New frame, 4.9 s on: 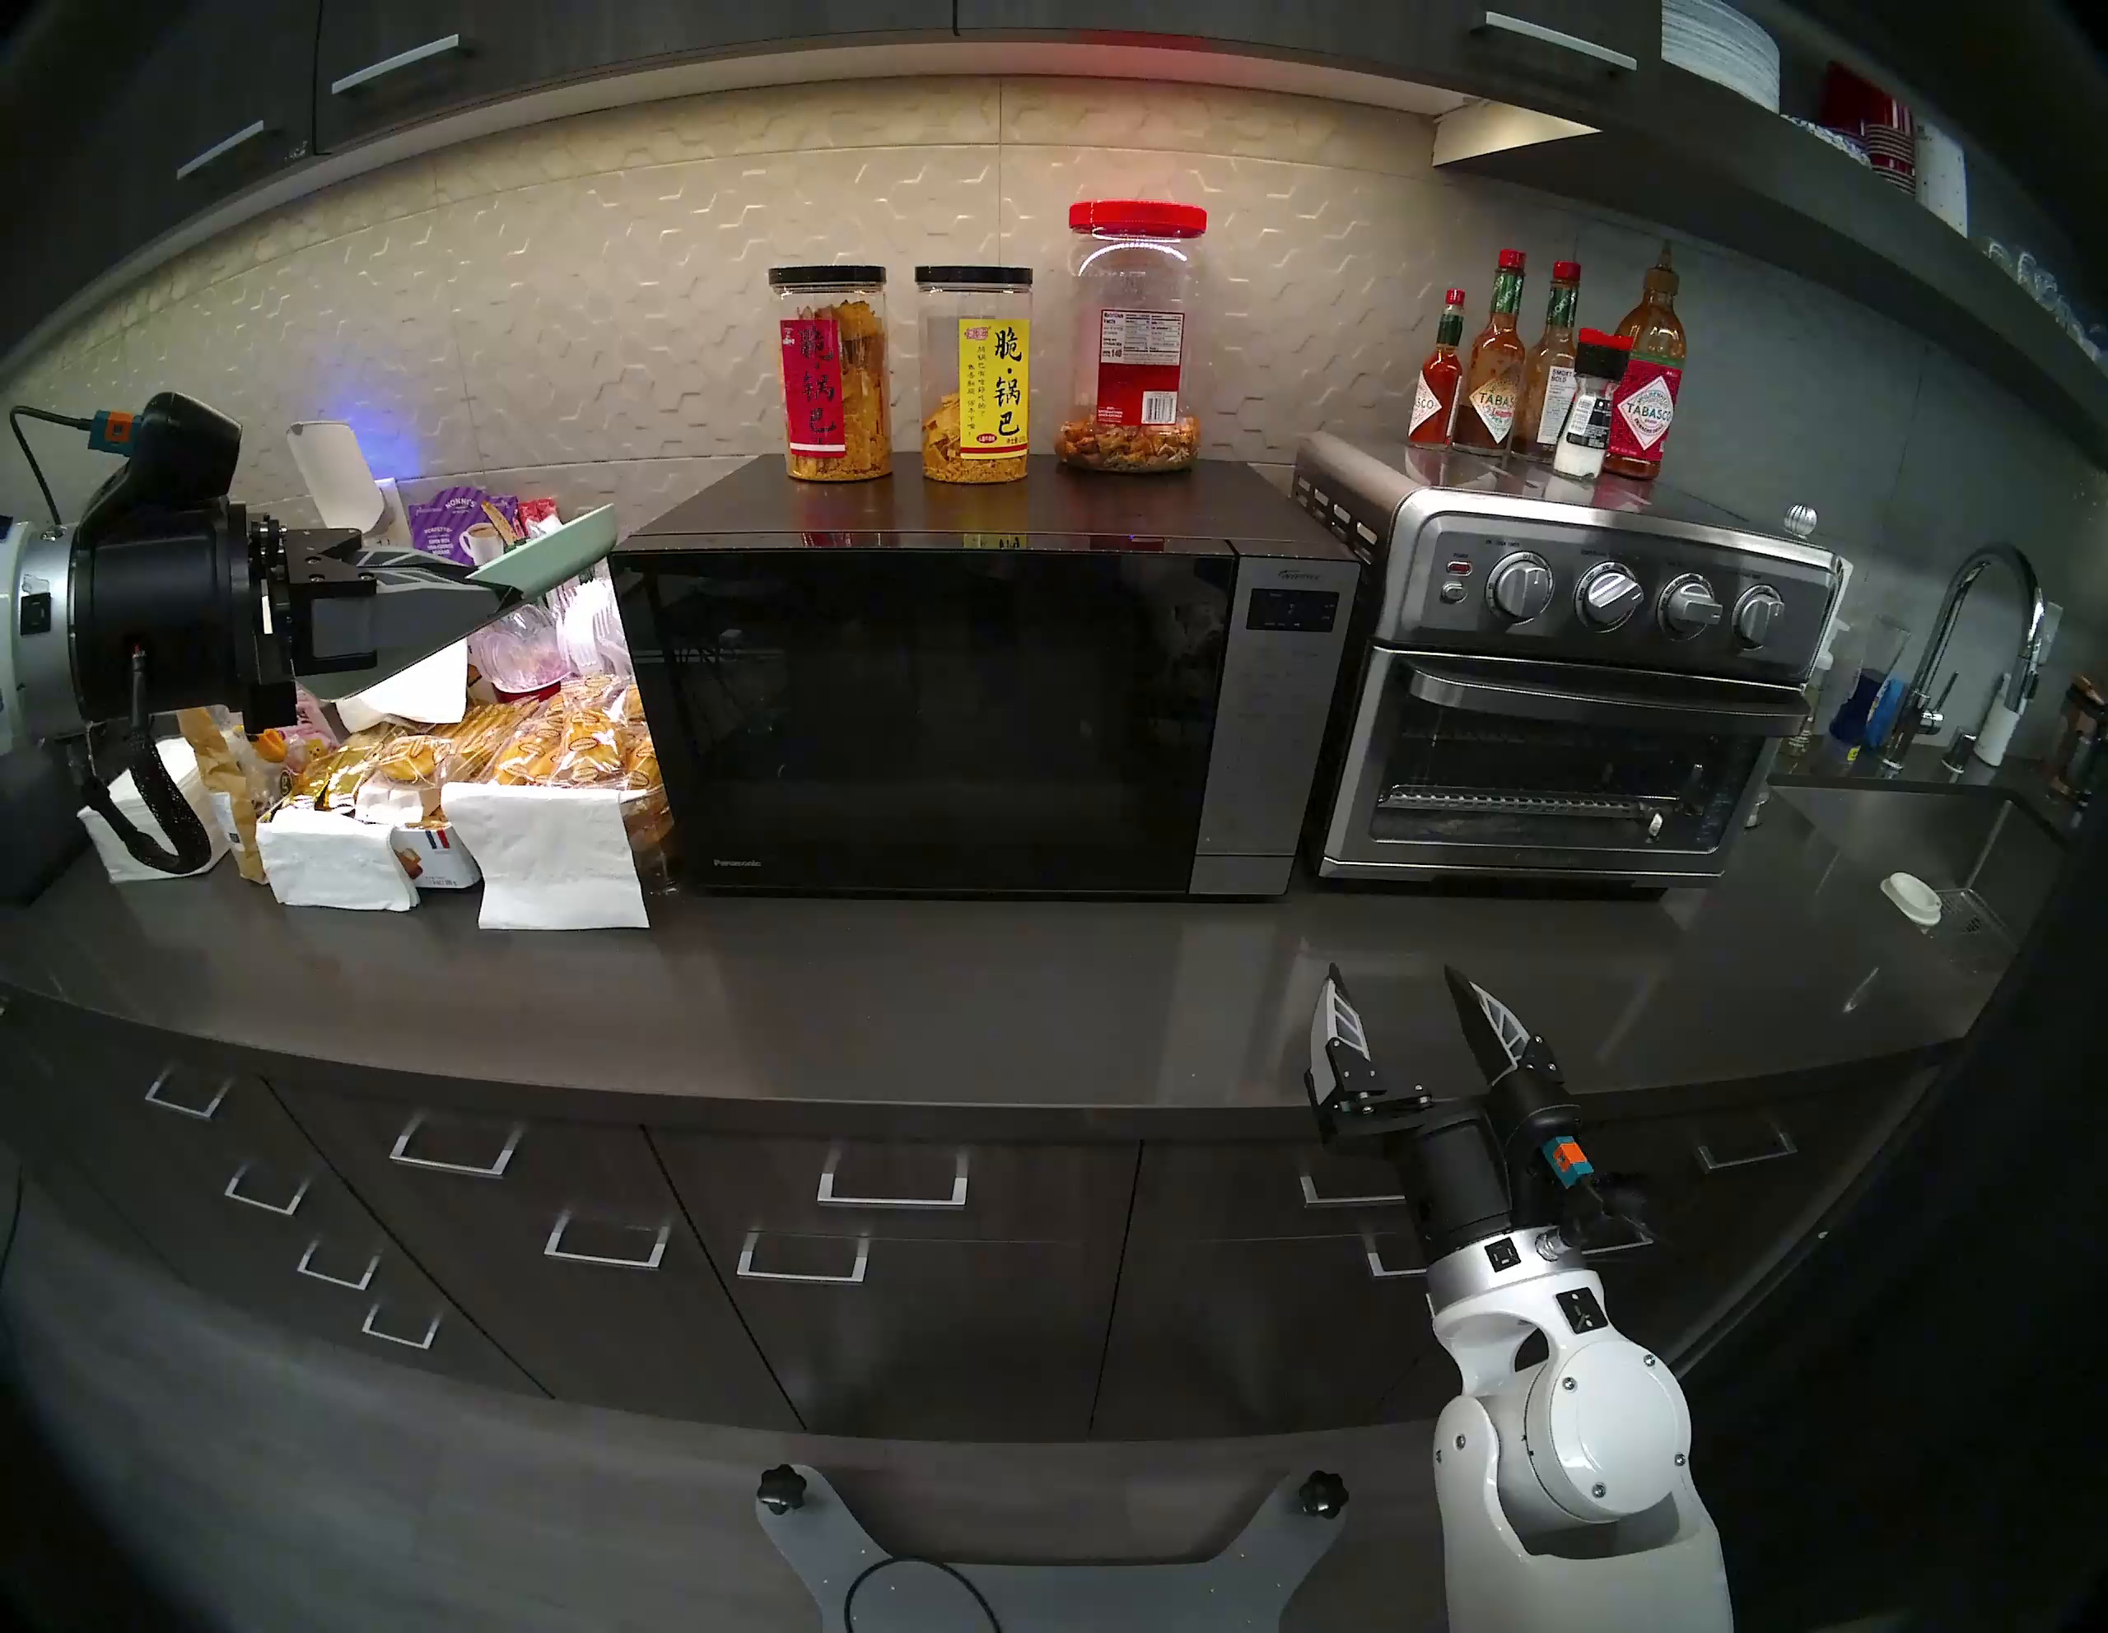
pale green plate: (454, 606) (462, 567) (486, 526) (489, 483) (493, 458) stops
robot's left gripper: (504, 594)/(506, 597) (505, 557)/(507, 560) (534, 513)/(535, 516) (532, 455)/(534, 458) (534, 439)/(536, 442) stops

